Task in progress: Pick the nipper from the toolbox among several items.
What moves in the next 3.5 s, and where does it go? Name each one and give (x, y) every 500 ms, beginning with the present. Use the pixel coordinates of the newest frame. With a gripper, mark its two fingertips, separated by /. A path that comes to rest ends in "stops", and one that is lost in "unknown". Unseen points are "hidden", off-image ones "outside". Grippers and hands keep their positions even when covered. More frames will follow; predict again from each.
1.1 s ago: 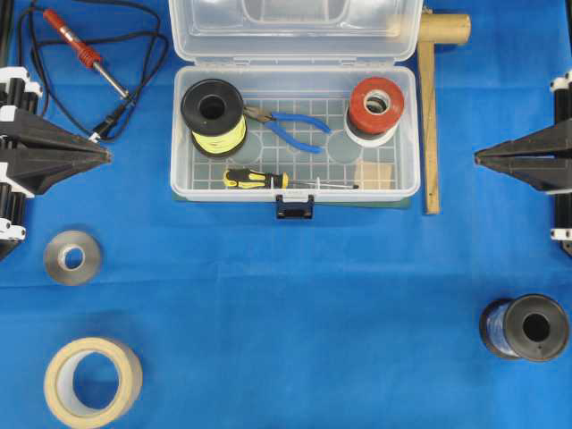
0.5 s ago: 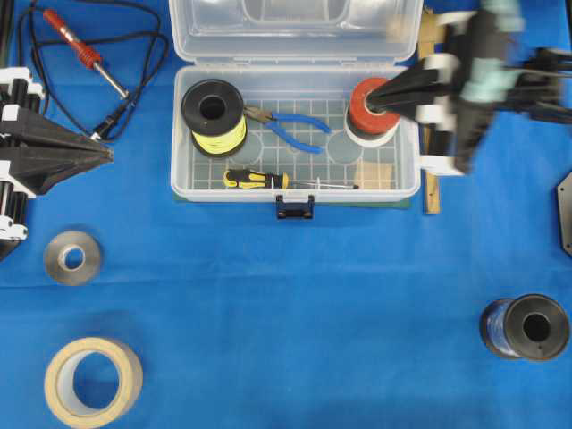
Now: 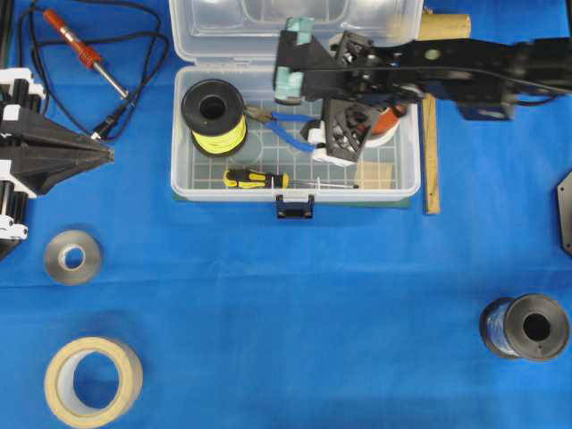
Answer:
blue-handled nipper: (282, 126) (282, 126) (279, 111) (273, 103) (273, 204) (273, 269) (277, 275) (280, 279)
right gripper: (301, 128)/(304, 135) (295, 113)/(295, 123) (295, 97)/(295, 107) (299, 89)/(299, 99) (296, 186)/(297, 196) (299, 251)/(299, 261) (309, 248)/(311, 262) (316, 247)/(317, 263)

